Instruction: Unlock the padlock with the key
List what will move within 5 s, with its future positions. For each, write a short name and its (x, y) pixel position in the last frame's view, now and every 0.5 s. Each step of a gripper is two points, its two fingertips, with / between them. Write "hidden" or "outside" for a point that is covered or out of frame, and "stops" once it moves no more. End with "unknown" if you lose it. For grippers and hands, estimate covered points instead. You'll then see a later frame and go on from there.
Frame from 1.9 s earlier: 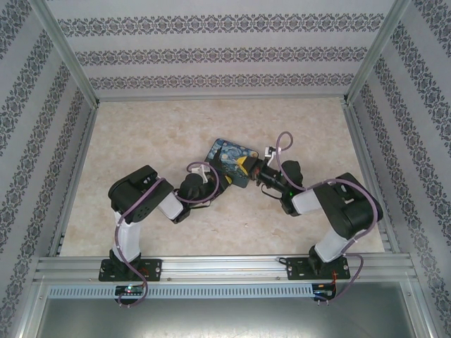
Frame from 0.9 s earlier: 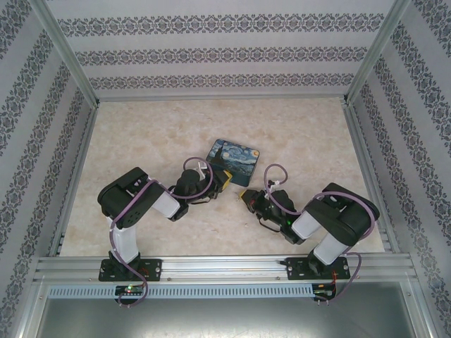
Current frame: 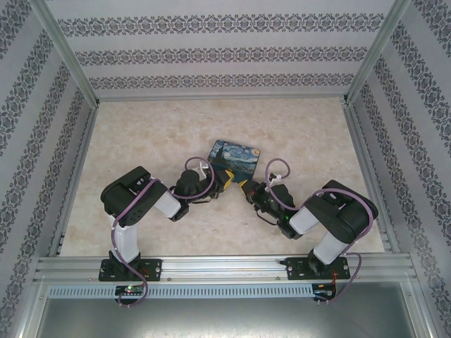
robot's right gripper: (241, 183)/(241, 183) (240, 180)/(240, 180) (242, 179)/(242, 179) (241, 180)/(241, 180) (241, 180)/(241, 180) (240, 180)/(240, 180) (240, 179)/(240, 179) (240, 177)/(240, 177) (236, 173)/(236, 173) stops

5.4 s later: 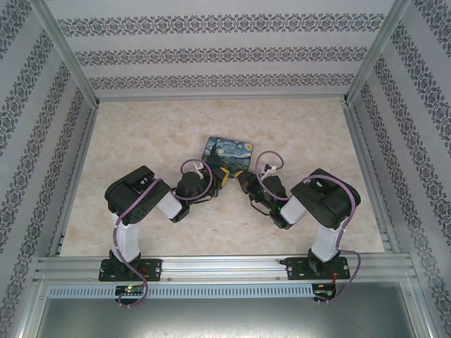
robot's right gripper: (237, 173)/(237, 173) (236, 173)/(237, 173) (235, 169)/(235, 169) (235, 170)/(237, 178) (242, 188)/(245, 196) (238, 170)/(245, 172) (236, 187)/(243, 184) (234, 187)/(240, 184) (234, 187)/(240, 183) (239, 183)/(240, 182) (233, 185)/(240, 181)

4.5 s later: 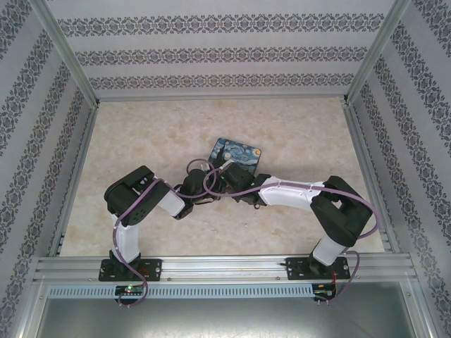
robot's left gripper: (233, 179)/(233, 178) (232, 179)/(232, 177) (227, 184)/(230, 179) (215, 187)/(224, 176) (198, 163)/(214, 154) (197, 152)/(217, 149) (197, 154)/(217, 152) (197, 156)/(216, 153) (195, 155)/(215, 152) (195, 155)/(215, 152) (201, 157)/(221, 159)
robot's right gripper: (239, 183)/(240, 182) (233, 185)/(240, 181) (232, 191)/(245, 190) (234, 176)/(245, 179) (232, 168)/(243, 170) (233, 178)/(243, 179) (233, 180)/(241, 180) (229, 177)/(236, 177) (230, 178)/(236, 179) (236, 179)/(237, 179) (239, 180)/(239, 180)

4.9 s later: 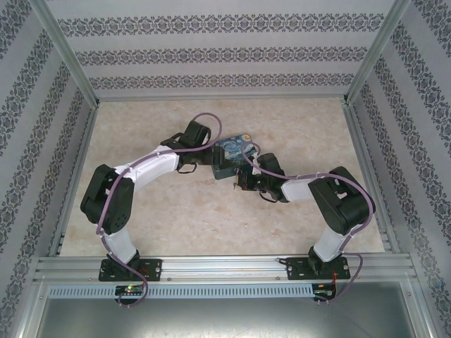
small teal padlock: (239, 176) (239, 175) (239, 175) (240, 174) (245, 165) (249, 171) (247, 180) (236, 190) (225, 199) (221, 203) (221, 203)
small silver key: (235, 185) (235, 185) (235, 184) (235, 184) (241, 172) (245, 178) (243, 188) (234, 197) (224, 207) (220, 211) (220, 211)
robot's left gripper: (200, 157)/(220, 157) (200, 159)/(221, 161) (202, 160)/(223, 162) (204, 160)/(223, 162) (207, 159)/(224, 161) (206, 158)/(225, 161) (205, 161)/(228, 165) (185, 147)/(211, 148) (157, 153)/(184, 150) (133, 148)/(161, 147) (121, 155)/(147, 151)
robot's right gripper: (239, 180)/(240, 180) (238, 179)/(239, 179) (238, 180)/(238, 180) (238, 178)/(239, 179) (244, 166)/(244, 166) (253, 171)/(253, 172) (238, 190)/(239, 190) (227, 209)/(229, 210) (249, 186)/(262, 196) (296, 146)/(318, 157) (305, 155)/(330, 161)

